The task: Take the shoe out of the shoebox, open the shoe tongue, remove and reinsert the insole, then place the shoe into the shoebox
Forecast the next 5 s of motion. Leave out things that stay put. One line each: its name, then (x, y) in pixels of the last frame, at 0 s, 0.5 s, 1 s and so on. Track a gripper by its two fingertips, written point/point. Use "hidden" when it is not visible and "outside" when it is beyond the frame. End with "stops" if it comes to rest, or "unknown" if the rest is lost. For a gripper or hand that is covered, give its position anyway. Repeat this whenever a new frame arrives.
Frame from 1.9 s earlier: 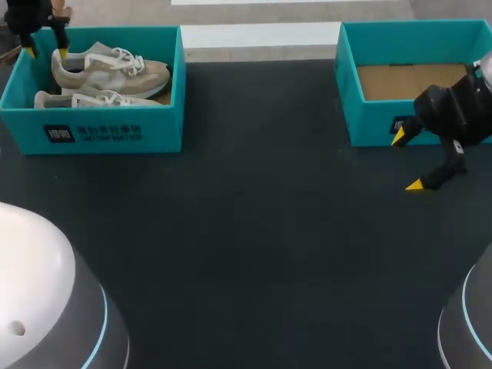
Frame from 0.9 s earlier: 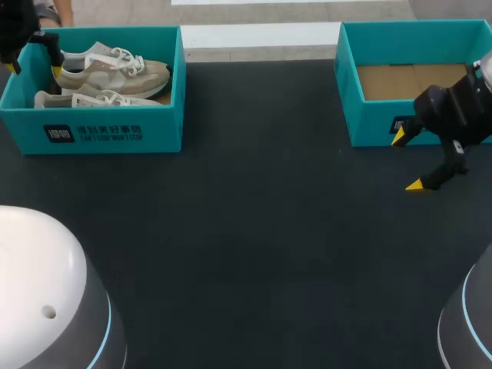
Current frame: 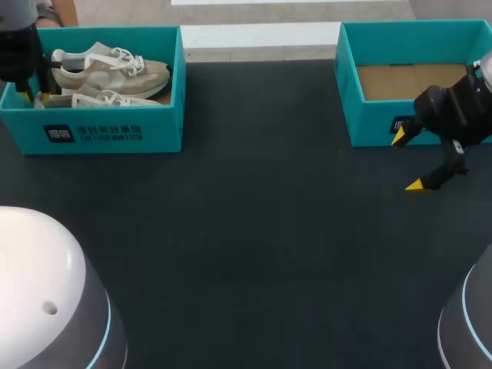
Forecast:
white sneaker with black logo: (98, 108) (97, 106) (96, 105) (79, 78) (57, 44) (63, 44) (77, 51) (112, 73) (162, 108) (215, 145) (250, 170)
black insole with white logo: hidden hidden hidden hidden hidden hidden hidden hidden hidden (224, 159) (248, 176)
robot's left gripper: (46, 104)/(33, 103) (48, 111)/(31, 110) (40, 117)/(34, 116) (18, 82)/(12, 81) outside outside outside (34, 78)/(28, 77) (83, 113)/(76, 112) (135, 141)/(129, 139) (167, 166)/(161, 164)

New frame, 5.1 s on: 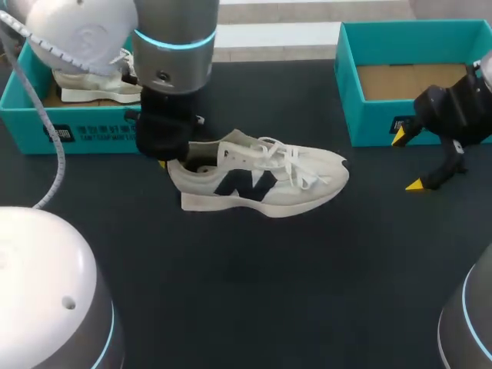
white sneaker with black logo: (256, 175) (265, 193) (263, 201) (260, 215) (257, 226) stops
black insole with white logo: (254, 180) (263, 198) (261, 205) (258, 218) (256, 229) stops
robot's left gripper: (173, 169)/(167, 167) (186, 185)/(180, 184) (189, 193)/(183, 192) (189, 212)/(184, 212) (189, 223)/(184, 222) (210, 218)/(177, 214) (199, 186)/(153, 187) (169, 168)/(123, 175) (142, 160)/(100, 180) (119, 159)/(84, 190) (113, 167)/(86, 202)

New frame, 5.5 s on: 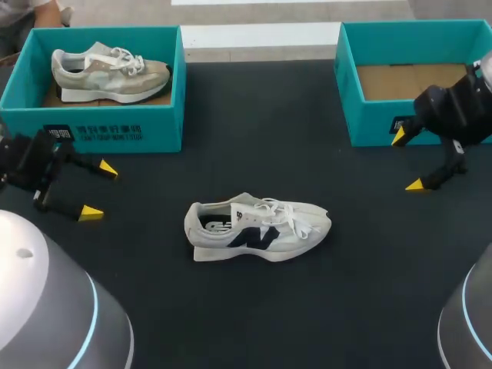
robot's left gripper: (115, 180)/(102, 215) (126, 198)/(122, 233) (128, 201)/(126, 237) (166, 213)/(166, 248) (188, 214)/(190, 249) (208, 218)/(209, 252) (217, 223)/(219, 254) stops
robot's right gripper: (409, 192)/(396, 152) (409, 192)/(396, 152) (409, 192)/(396, 152) (409, 192)/(396, 152) (409, 192)/(396, 152) (409, 192)/(396, 152) (409, 192)/(396, 152) (409, 192)/(396, 152) (378, 181)/(380, 144) (338, 174)/(363, 143) (319, 179)/(352, 156)

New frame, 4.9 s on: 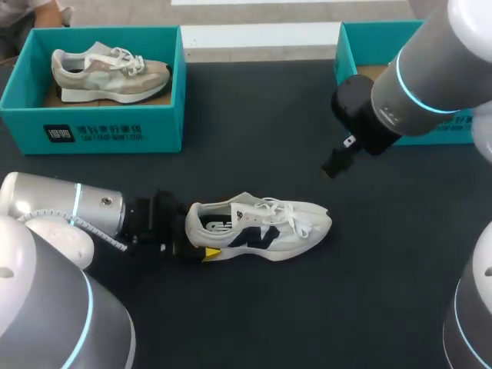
robot's right gripper: (329, 176)/(360, 150) (282, 185)/(320, 167) (243, 189)/(283, 172) (230, 200)/(271, 186) (223, 218)/(265, 211) (232, 227)/(272, 219) (253, 215)/(279, 208) (272, 209)/(273, 209) (307, 202)/(308, 202) (314, 217)/(323, 213) (298, 209)/(334, 194)

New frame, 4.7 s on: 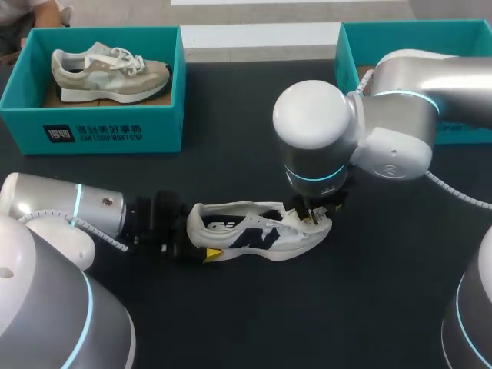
robot's right gripper: (309, 219)/(331, 211) (290, 194)/(327, 174) (257, 170)/(288, 139) (245, 182)/(253, 162) (241, 176)/(241, 176) (236, 206)/(236, 206) (236, 223)/(236, 223) (237, 228)/(239, 214) (234, 235)/(236, 221) (241, 234)/(241, 233) (245, 219)/(245, 218)

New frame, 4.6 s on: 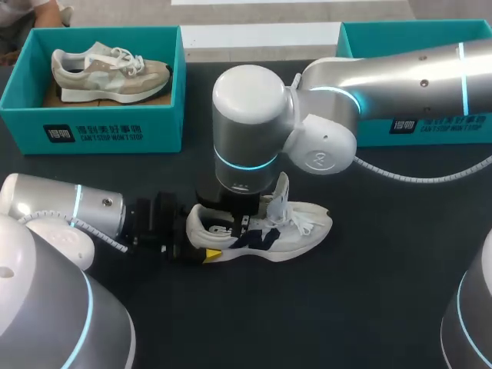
black insole with white logo: (256, 231) (257, 225) (255, 214) (241, 208) (229, 204) (227, 203) (227, 203) (226, 202) (219, 185) (210, 155) (203, 125)
robot's right gripper: (241, 232)/(241, 232) (246, 216)/(246, 215) (251, 200)/(251, 200) (234, 197)/(234, 196) (216, 194)/(216, 191) (223, 202)/(225, 185) (209, 212)/(210, 193) (207, 206)/(207, 201) (195, 178)/(195, 178) (197, 167)/(197, 166) (183, 114)/(183, 113)

